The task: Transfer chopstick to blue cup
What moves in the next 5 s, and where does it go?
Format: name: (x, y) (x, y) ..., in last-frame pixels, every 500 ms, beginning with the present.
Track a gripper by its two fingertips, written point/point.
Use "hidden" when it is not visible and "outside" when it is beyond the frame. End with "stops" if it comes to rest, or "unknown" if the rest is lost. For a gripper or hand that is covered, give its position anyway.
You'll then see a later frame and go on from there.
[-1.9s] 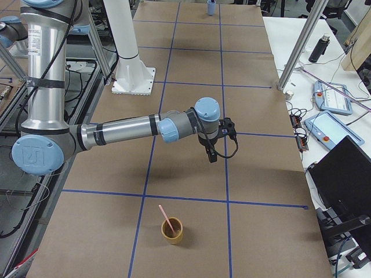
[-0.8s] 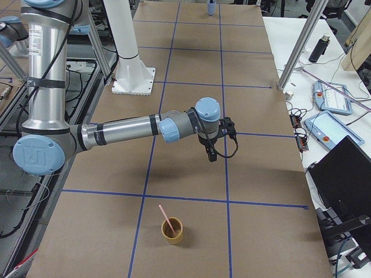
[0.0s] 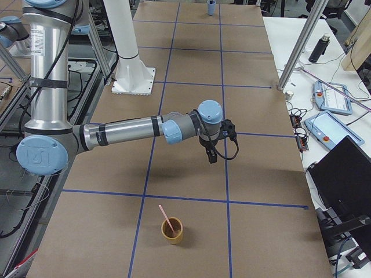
robot's left gripper: (212, 1)/(210, 5) (210, 3)/(208, 7) (209, 3)/(206, 7) outside outside outside/(210, 3) (209, 1)/(209, 6) (209, 4)/(208, 9) (208, 6)/(208, 10) (210, 8)/(210, 8) (214, 1)/(214, 1)

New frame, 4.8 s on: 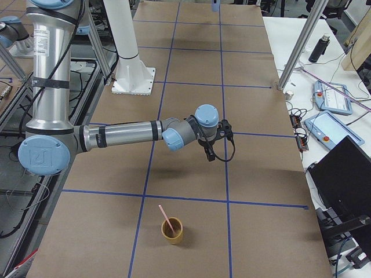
blue cup: (216, 4) (215, 17) (214, 32) (210, 52) (204, 67) (201, 74) (199, 77) stops
robot's left gripper: (213, 4)/(213, 4) (214, 7)/(214, 7) (211, 35)/(211, 35) (209, 55)/(209, 55) (204, 70)/(204, 70) (200, 77)/(200, 78) (200, 78)/(200, 79) (202, 62)/(202, 69) (205, 42)/(205, 50) (206, 40)/(206, 47) (206, 40)/(206, 47)
robot's right gripper: (204, 142)/(210, 158) (205, 142)/(210, 159) (206, 144)/(212, 160) (207, 145)/(213, 161) (207, 145)/(213, 161) (208, 144)/(213, 161) (208, 144)/(214, 161) (214, 139)/(219, 156) (211, 149)/(213, 168) (186, 176)/(184, 197) (171, 185)/(167, 205)

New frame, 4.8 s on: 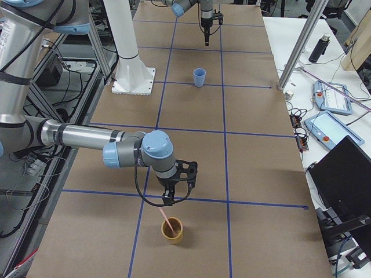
pink chopstick: (168, 221) (168, 221) (168, 221) (168, 221) (168, 221) (168, 221) (169, 221) (171, 221) (173, 223) (175, 214) (177, 199)
robot's right gripper: (174, 183)/(171, 203) (167, 195)/(163, 214) (166, 196)/(163, 214) (165, 198)/(163, 213) (163, 202)/(161, 214) (162, 204)/(160, 214) (160, 207)/(159, 213) (160, 210)/(160, 212) (162, 211)/(162, 214) (155, 206)/(154, 208) (149, 196)/(149, 198)

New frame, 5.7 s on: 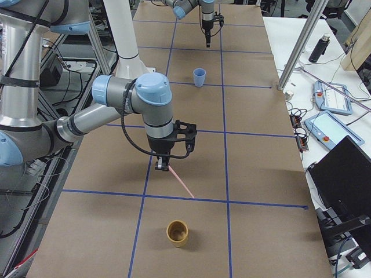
pink chopstick: (180, 180) (189, 142) (198, 103) (207, 65) (205, 61) (201, 60) (200, 63) (199, 68) (199, 72) (199, 74) (199, 76)
robot's left gripper: (207, 41)/(207, 48) (211, 33)/(211, 40) (212, 30)/(213, 36) (215, 27)/(215, 33) (216, 27)/(216, 34) (215, 28)/(216, 34) (216, 28)/(216, 34) (216, 28)/(216, 35) (215, 28)/(216, 35) (217, 27)/(216, 33) (219, 19)/(218, 25)
robot's right gripper: (166, 168)/(166, 170) (207, 127)/(207, 129) (214, 81)/(213, 82) (202, 55)/(201, 56) (199, 49)/(198, 50) (197, 48)/(196, 50) (196, 50)/(195, 51) (197, 54)/(196, 55) (197, 54)/(194, 58) (208, 52)/(200, 63) (218, 76)/(213, 89)

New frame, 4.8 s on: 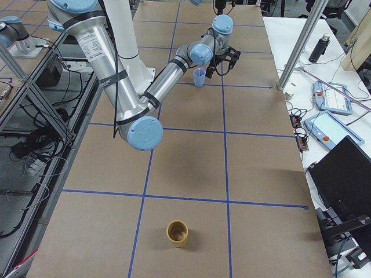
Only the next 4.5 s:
robot's left gripper: (218, 21)/(218, 28) (218, 12)/(217, 18) (216, 10)/(214, 15) (219, 6)/(216, 11) stops
robot's right gripper: (216, 66)/(209, 79) (218, 100)/(216, 114) (214, 131)/(216, 146) (205, 157)/(209, 174) (205, 162)/(209, 180) (207, 156)/(212, 174) (210, 153)/(215, 171) (211, 151)/(217, 169) (214, 146)/(219, 163) (216, 145)/(222, 162)

